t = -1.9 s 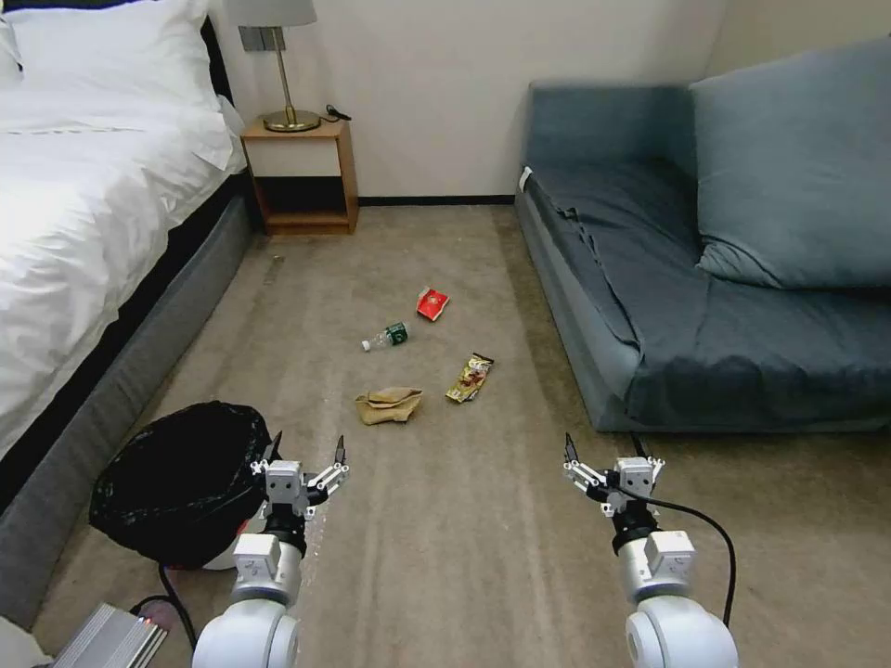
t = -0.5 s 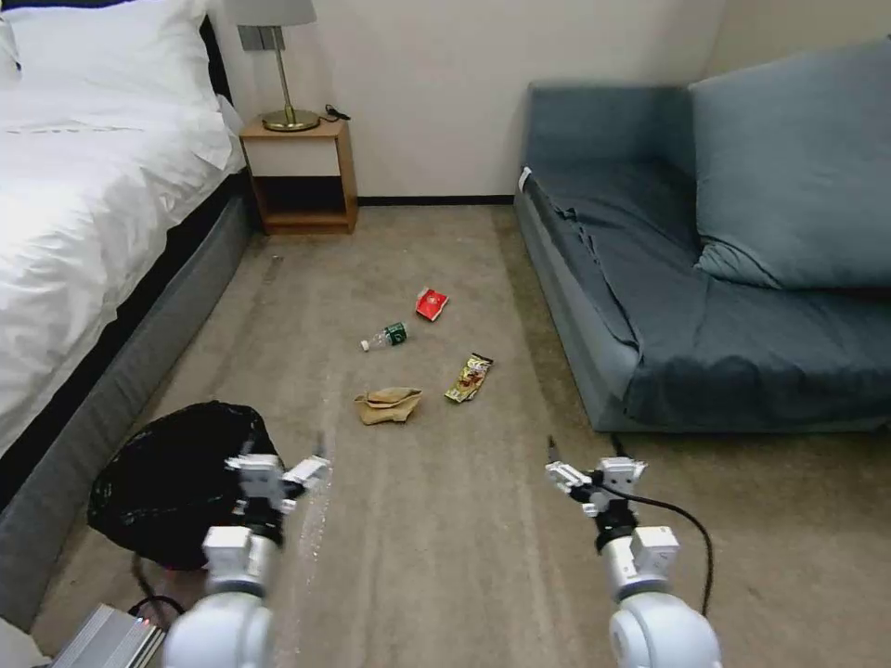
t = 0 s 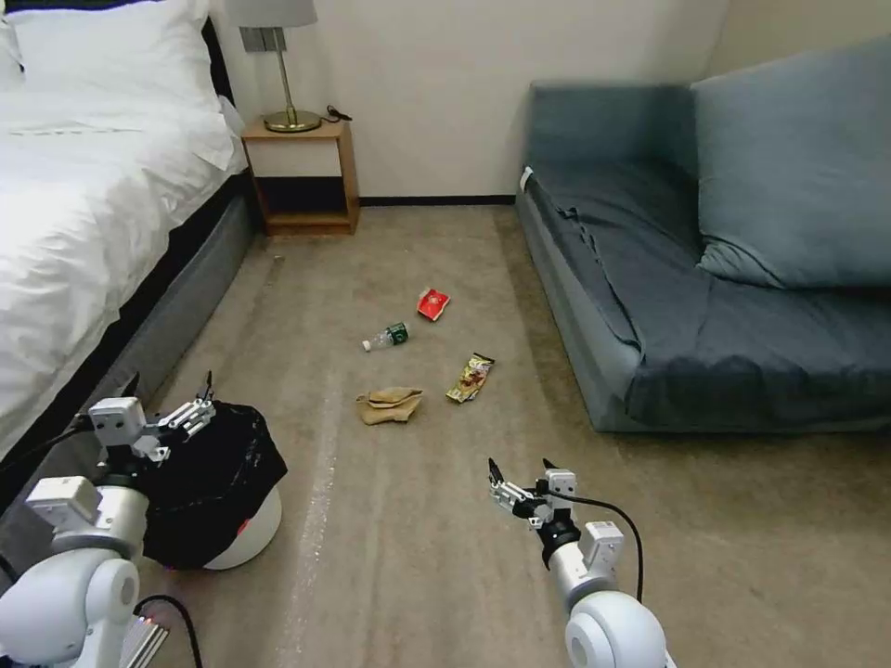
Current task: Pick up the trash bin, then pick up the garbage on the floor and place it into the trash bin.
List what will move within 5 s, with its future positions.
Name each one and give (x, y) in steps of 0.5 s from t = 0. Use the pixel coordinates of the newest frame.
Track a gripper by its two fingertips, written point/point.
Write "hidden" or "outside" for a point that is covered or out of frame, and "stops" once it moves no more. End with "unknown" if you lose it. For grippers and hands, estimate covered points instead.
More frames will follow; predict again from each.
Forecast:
white trash bin with black liner: (191, 486) (191, 486) (191, 486) (191, 486) (191, 486) (191, 486) (191, 486) (192, 484) (214, 461) (209, 443) (196, 421)
robot's left gripper: (137, 384)/(211, 379) (141, 384)/(215, 382) (129, 395)/(204, 392) (81, 399)/(159, 396) (58, 447)/(132, 436) (74, 452)/(142, 442) (106, 454)/(167, 445) (123, 459)/(158, 454) (148, 442)/(155, 441) (148, 409)/(152, 408) (135, 361)/(139, 361)
robot's right gripper: (545, 463)/(491, 463) (599, 411)/(542, 420) (597, 415)/(540, 422) (593, 432)/(537, 439) (595, 441)/(540, 447) (593, 444)/(538, 450) (585, 449)/(530, 455) (584, 455)/(529, 461) (589, 455)/(532, 459) (596, 455)/(540, 457) (584, 444)/(528, 448)

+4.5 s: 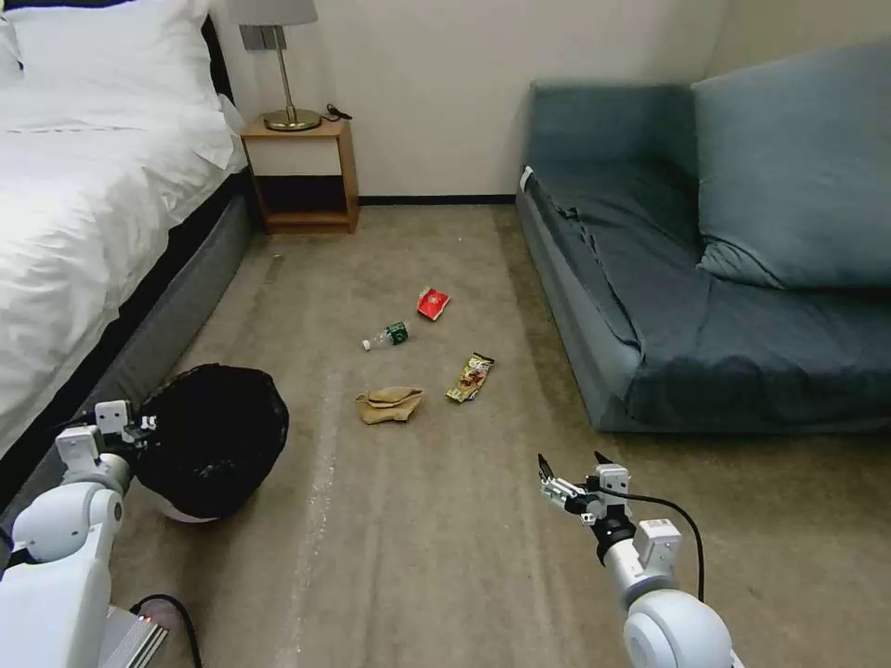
white trash bin with black liner: (209, 443) (196, 421) (184, 400) (171, 379) (164, 377) (156, 372) (154, 370) (157, 369) (160, 368) (168, 360) (167, 365)
crumpled brown paper bag: (388, 405) (388, 405) (388, 405) (388, 405) (388, 413) (388, 423) (387, 438) (385, 456) (384, 474) (379, 502) (376, 537)
yellow snack wrapper: (471, 379) (471, 379) (471, 379) (471, 379) (472, 386) (473, 394) (474, 407) (476, 423) (477, 438) (477, 462) (479, 491)
robot's left gripper: (148, 409)/(152, 408) (135, 361)/(139, 361) (118, 339)/(122, 339) (105, 340)/(110, 340) (90, 337)/(95, 337) (78, 330)/(82, 329) (82, 329)/(86, 329) (88, 326)/(93, 326) (89, 329)/(94, 329) (98, 324)/(102, 324) (99, 328)/(104, 328)
robot's right gripper: (596, 455)/(540, 457) (584, 444)/(528, 448) (582, 437)/(528, 441) (571, 446)/(519, 452) (568, 446)/(516, 451) (566, 444)/(514, 449) (550, 439)/(499, 444) (533, 442)/(483, 447) (519, 444)/(469, 450) (512, 444)/(463, 450) (497, 447)/(449, 454)

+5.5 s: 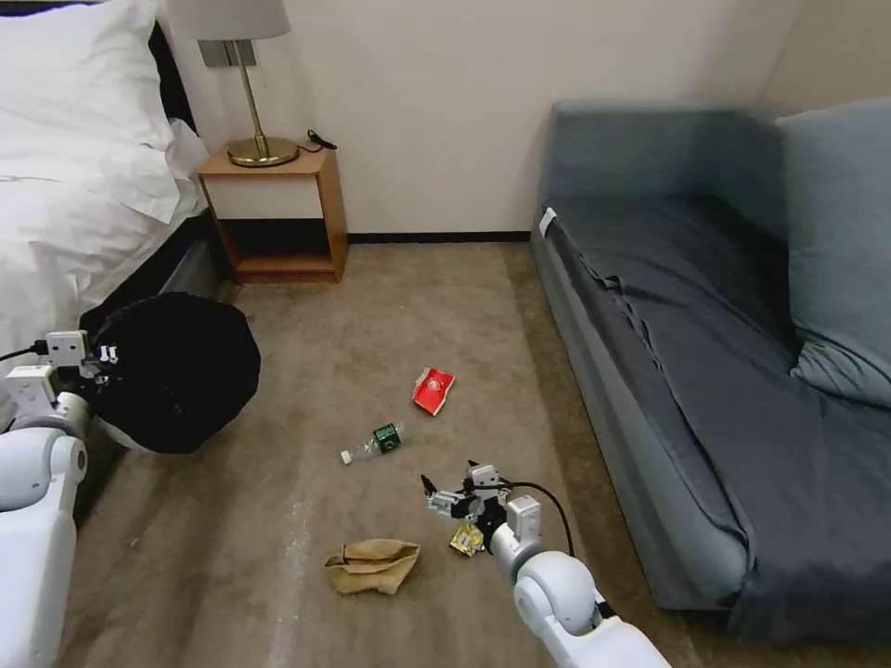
white trash bin with black liner: (173, 373) (186, 386) (198, 400) (204, 410) (198, 415) (198, 415) (212, 409) (249, 397) (280, 393) stops
crumpled brown paper bag: (373, 565) (373, 570) (373, 576) (373, 576) (374, 568) (382, 550) (404, 460) (436, 358) (374, 319) (308, 343) (276, 385)
robot's left gripper: (107, 336)/(111, 336) (123, 346)/(128, 346) (144, 369)/(148, 369) (135, 375)/(139, 375) (128, 380)/(133, 380) (131, 378)/(136, 378) (142, 380)/(146, 380) (189, 363)/(193, 362) (224, 359)/(228, 359) (216, 357)/(220, 357) (212, 360)/(215, 360)
robot's right gripper: (469, 464)/(422, 479) (434, 499)/(395, 531) (426, 547)/(395, 591) (415, 561)/(387, 600) (405, 570)/(395, 583) (407, 556)/(407, 556) (423, 481)/(423, 481) (476, 365)/(476, 365) (403, 332)/(402, 332) (323, 369)/(322, 369) (319, 368)/(301, 382)

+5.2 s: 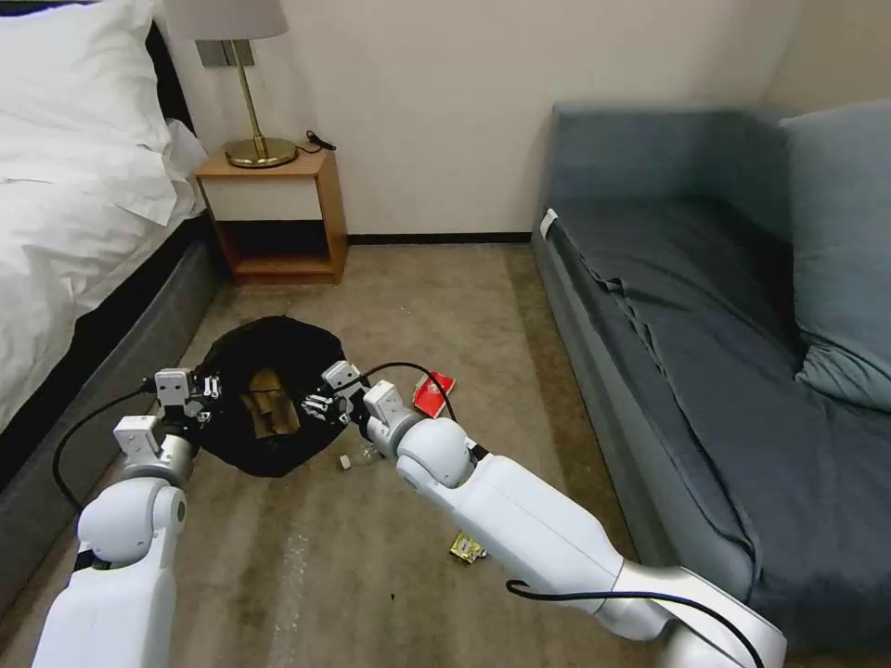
yellow snack wrapper: (483, 521) (483, 521) (483, 521) (483, 521) (483, 521) (482, 521) (475, 520) (467, 516) (465, 509) (465, 489) (471, 430)
robot's right gripper: (325, 365)/(295, 388) (434, 350)/(390, 375) (526, 416)/(485, 435) (507, 475)/(468, 498) (507, 492)/(468, 515) (511, 511)/(473, 535) (506, 517)/(468, 541) (485, 517)/(453, 538) (472, 524)/(461, 532) (474, 513)/(474, 513) (478, 444)/(478, 444)

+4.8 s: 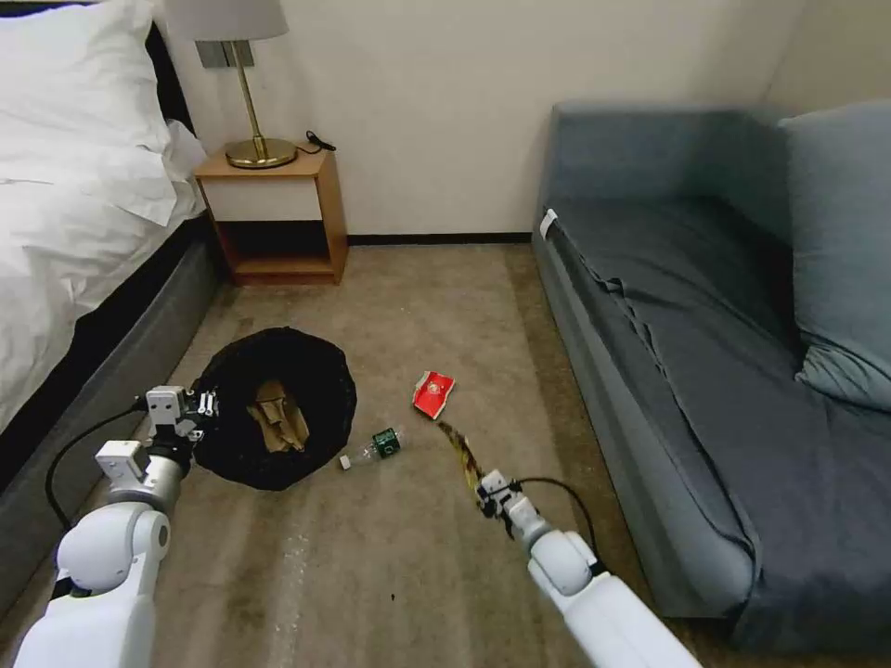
white trash bin with black liner: (273, 408) (274, 405) (282, 403) (282, 404) (280, 406) (265, 402) (244, 396) (222, 389) (202, 387) (195, 394) (190, 397)
crumpled brown paper bag: (278, 417) (278, 415) (288, 411) (288, 413) (284, 416) (271, 412) (253, 406) (234, 399) (219, 394) (212, 403) (208, 405)
yellow snack wrapper: (465, 462) (479, 383) (407, 343) (314, 357) (283, 389) (273, 404) (247, 405) (220, 406) (199, 407) (194, 414) (191, 417)
robot's left gripper: (212, 375)/(216, 375) (214, 372)/(217, 372) (223, 368)/(227, 368) (222, 368)/(225, 368) (219, 371)/(223, 371) (220, 374)/(223, 374) (193, 369)/(197, 369) (153, 359)/(156, 358) (130, 356)/(134, 356) (124, 367)/(128, 367) (117, 368)/(121, 367)
robot's right gripper: (478, 475)/(478, 475) (494, 401)/(494, 402) (427, 356)/(427, 356) (327, 381)/(327, 381) (299, 389)/(295, 393) (322, 381)/(294, 409) (407, 330)/(357, 351) (473, 387)/(427, 395) (471, 423)/(426, 431) (469, 445)/(425, 453) (471, 449)/(427, 456)

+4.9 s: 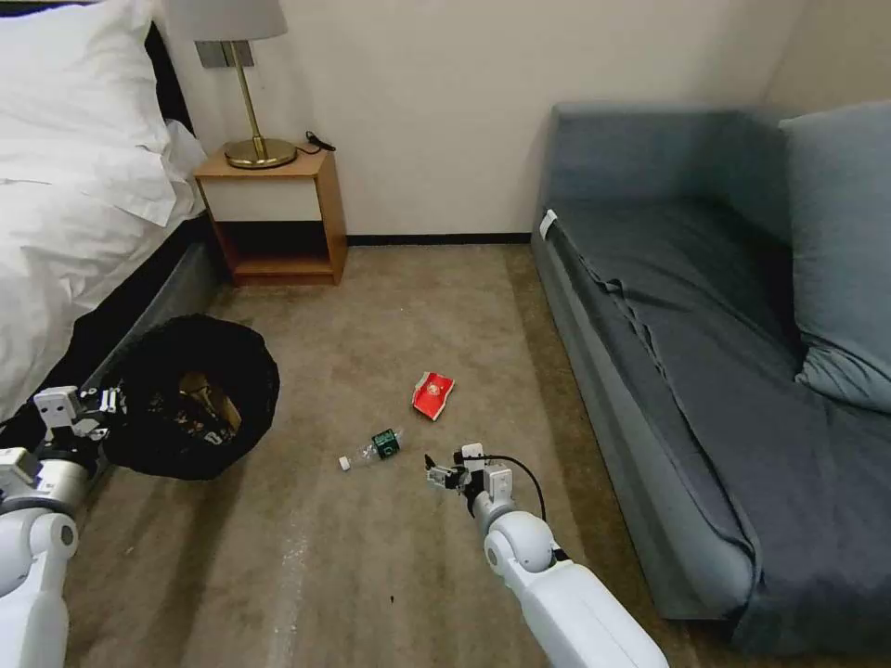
white trash bin with black liner: (189, 397) (191, 400) (193, 402) (199, 407) (199, 409) (202, 411) (203, 416) (209, 425) (214, 436) (219, 446) (213, 442)
crumpled brown paper bag: (207, 405) (210, 407) (213, 408) (220, 412) (220, 414) (222, 417) (222, 421) (226, 431) (230, 439) stops
yellow snack wrapper: (191, 416) (194, 419) (197, 422) (203, 426) (204, 428) (207, 431) (207, 435) (212, 443) (216, 454) (220, 464) (215, 459)
robot's left gripper: (117, 370)/(121, 369) (122, 372)/(126, 372) (124, 377)/(127, 376) (129, 380)/(133, 380) (131, 384)/(135, 383) (131, 384)/(134, 384) (136, 388)/(139, 388) (139, 397)/(142, 397) (170, 410)/(174, 410) (160, 423)/(164, 423) (136, 418)/(140, 418)
robot's right gripper: (470, 449)/(426, 457) (470, 450)/(426, 458) (463, 452)/(419, 459) (463, 453)/(419, 461) (460, 455)/(416, 462) (458, 455)/(415, 463) (459, 459)/(415, 468) (457, 459)/(414, 470) (450, 465)/(414, 495) (404, 466)/(380, 513) (362, 549)/(364, 611)

